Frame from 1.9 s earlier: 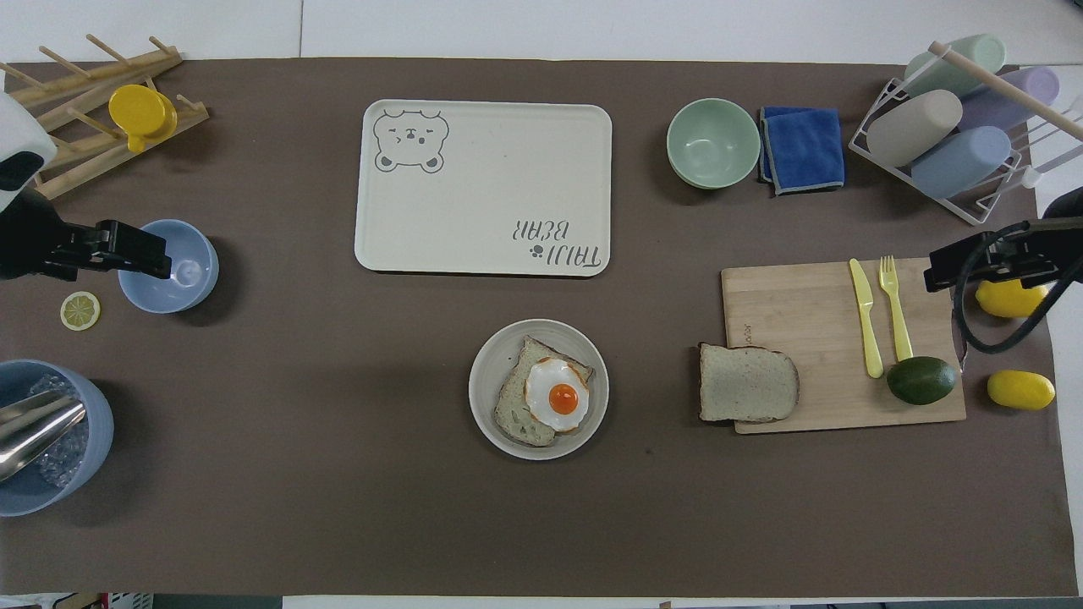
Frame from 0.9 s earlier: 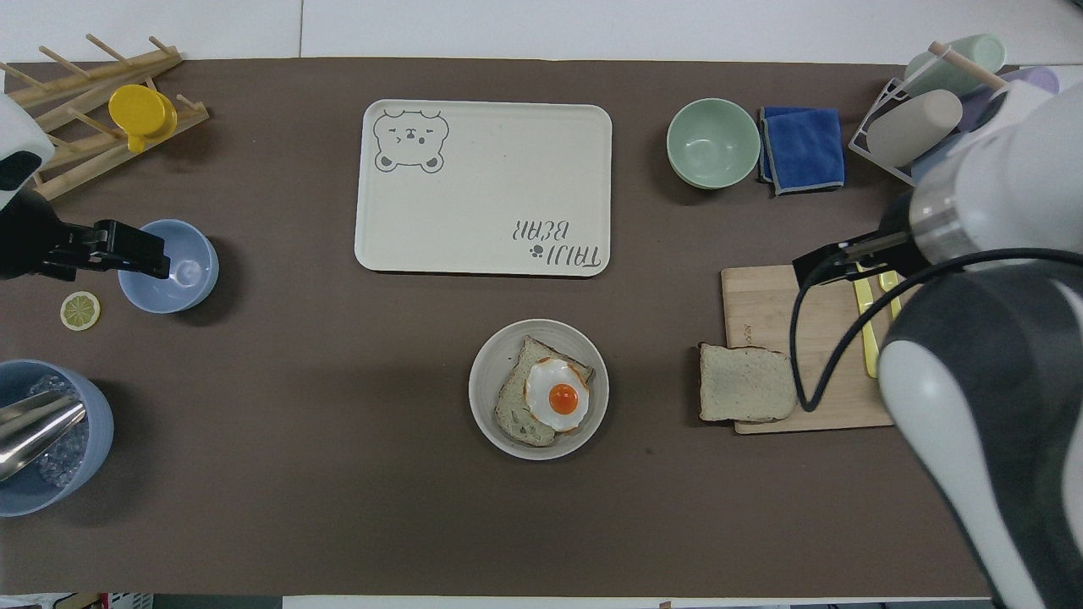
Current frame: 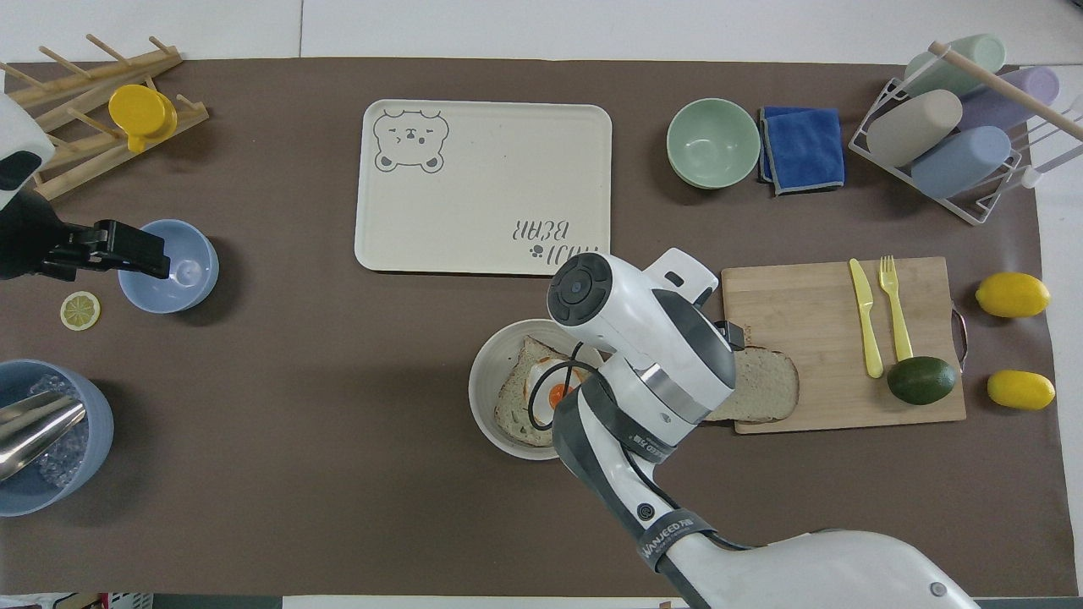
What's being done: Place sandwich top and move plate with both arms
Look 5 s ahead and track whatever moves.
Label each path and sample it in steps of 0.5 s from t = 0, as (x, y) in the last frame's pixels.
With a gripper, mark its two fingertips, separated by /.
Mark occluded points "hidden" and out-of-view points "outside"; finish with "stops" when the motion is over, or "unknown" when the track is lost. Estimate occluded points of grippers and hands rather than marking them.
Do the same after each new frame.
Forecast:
plain bread slice: (748, 384) (748, 384) (748, 384) (756, 384) (758, 379) (682, 366) (566, 368) (561, 388) (550, 392) stops
robot's left gripper: (159, 266)/(69, 269) (159, 266)/(69, 269) (164, 266)/(75, 269) (165, 267)/(75, 269) (166, 269)/(77, 272) (165, 269)/(76, 272) (173, 267)/(86, 270) (173, 265)/(88, 269) (197, 269)/(117, 275) (237, 270)/(162, 278) (391, 319)/(323, 328)
robot's right gripper: (723, 346)/(661, 352) (735, 364)/(675, 370) (748, 371)/(689, 378) (750, 373)/(705, 379) (735, 375)/(726, 376) (659, 356)/(654, 357) (547, 365)/(542, 366) (525, 396)/(521, 397) (522, 389)/(505, 392) (590, 310)/(517, 310) (860, 264)/(768, 259)

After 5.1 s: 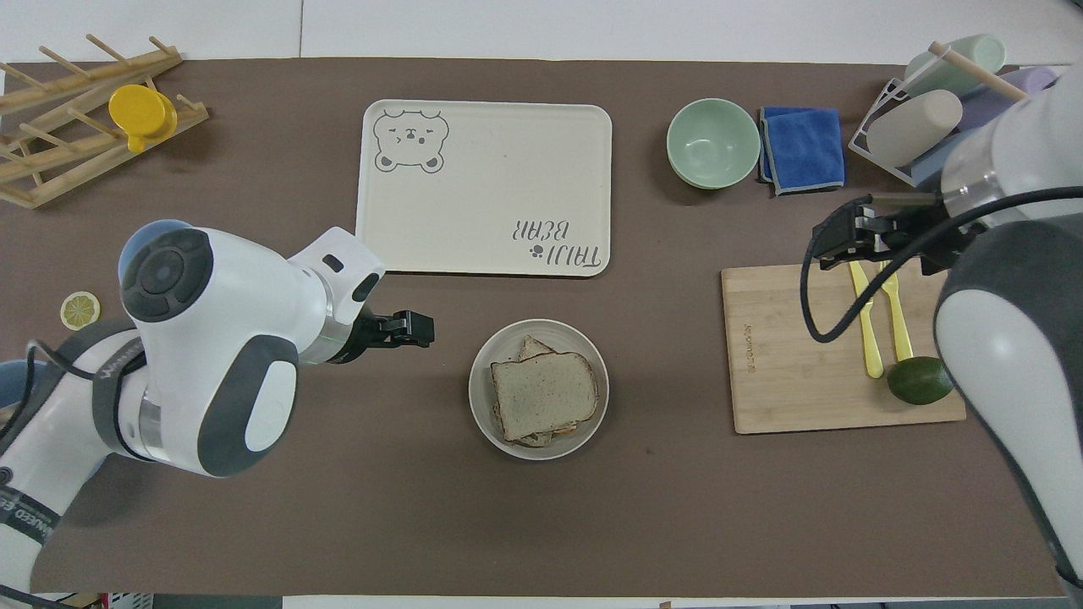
plain bread slice: (545, 394) (545, 394) (545, 394) (545, 394) (545, 394) (545, 389) (495, 292) (460, 163) (460, 156) (460, 163) (462, 172)
round white plate: (538, 389) (538, 389) (538, 389) (538, 389) (538, 389) (537, 384) (486, 290) (454, 163) (455, 154) (456, 163) (459, 173)
bread slice with egg topping: (541, 392) (541, 392) (541, 392) (541, 392) (541, 392) (540, 387) (490, 294) (457, 168) (459, 160) (459, 168) (462, 178)
robot's left gripper: (419, 333)/(355, 342) (476, 379)/(423, 388) (484, 395)/(442, 402) (489, 397)/(451, 404) (487, 401)/(468, 405) (481, 394)/(477, 395) (414, 294)/(410, 295) (390, 183)/(387, 185) (397, 173)/(395, 174) (398, 182)/(396, 183) (403, 189)/(394, 193)
robot's right gripper: (916, 263)/(823, 259) (1006, 274)/(915, 276) (1016, 277)/(925, 281) (1049, 281)/(957, 282) (1059, 278)/(967, 281) stops

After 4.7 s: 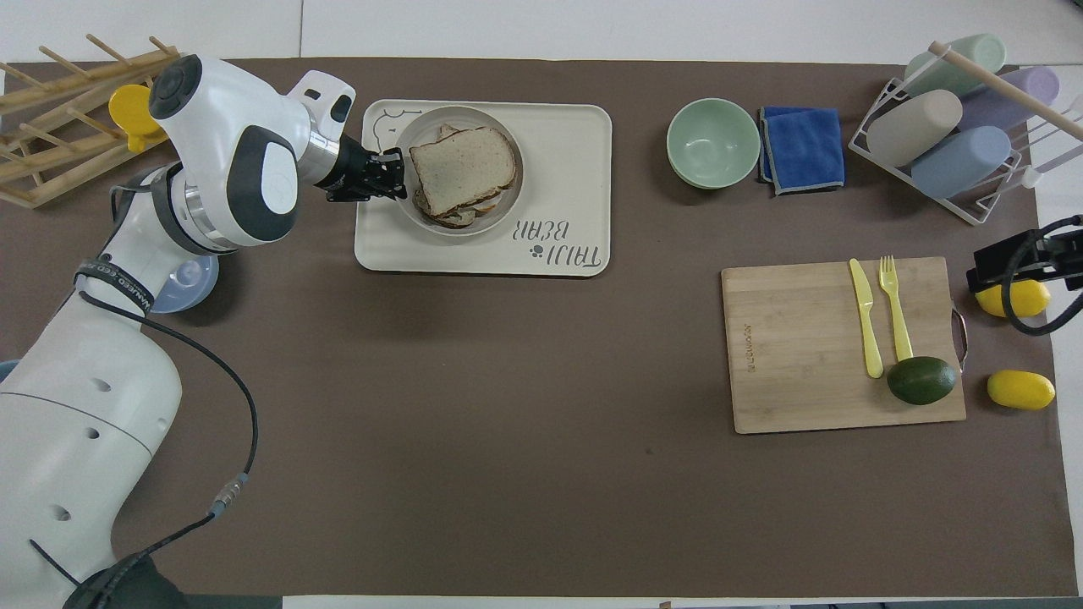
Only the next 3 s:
robot's left gripper: (400, 188)/(398, 189) (405, 179)/(380, 190) (296, 156)/(232, 175) (187, 205)/(104, 221) (206, 273)/(125, 285) (180, 270)/(91, 275) (166, 281)/(73, 286)

